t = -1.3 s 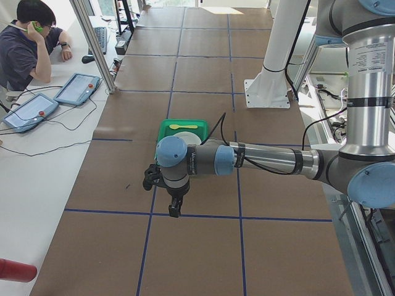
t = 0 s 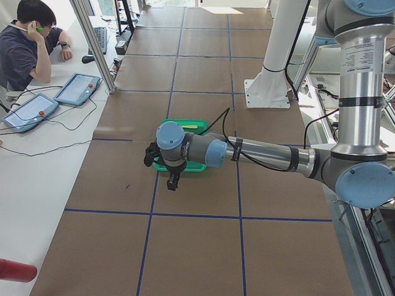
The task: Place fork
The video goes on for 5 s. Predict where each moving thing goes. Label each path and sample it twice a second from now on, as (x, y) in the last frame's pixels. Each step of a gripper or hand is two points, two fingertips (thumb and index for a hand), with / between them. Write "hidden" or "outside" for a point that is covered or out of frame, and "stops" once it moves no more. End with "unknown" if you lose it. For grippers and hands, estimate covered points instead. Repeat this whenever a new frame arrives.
pale plastic fork: hidden hidden hidden (185, 150) (185, 150) (185, 150) (185, 149) (182, 150) (177, 151) (175, 156) (177, 165)
black robot gripper: (172, 191)/(173, 187) (176, 178)/(177, 176) (180, 166)/(181, 164) (183, 156)/(185, 153) (185, 155)/(185, 153) (186, 155)/(186, 152) (187, 153)/(188, 151) (185, 154)/(185, 151) (180, 155)/(181, 152) (178, 159)/(179, 156) (180, 166)/(181, 164)
human hand on the left: (33, 25)/(36, 22) (34, 26)/(36, 23) (35, 27)/(37, 24) (35, 28)/(38, 25) (35, 28)/(38, 25) (36, 28)/(39, 25) (35, 27)/(38, 24) (35, 28)/(38, 25) (36, 29)/(40, 25) (38, 29)/(41, 26) (39, 30)/(43, 27)

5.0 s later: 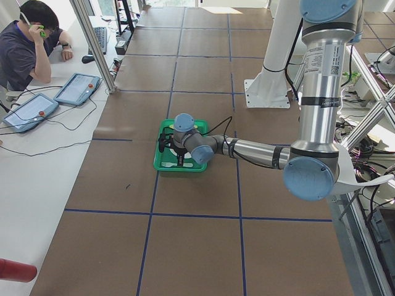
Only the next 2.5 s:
black robot gripper: (180, 166)/(181, 164) (177, 180)/(178, 177) (174, 194)/(175, 191) (173, 205)/(174, 202) (172, 216)/(174, 213) (172, 221)/(174, 217)

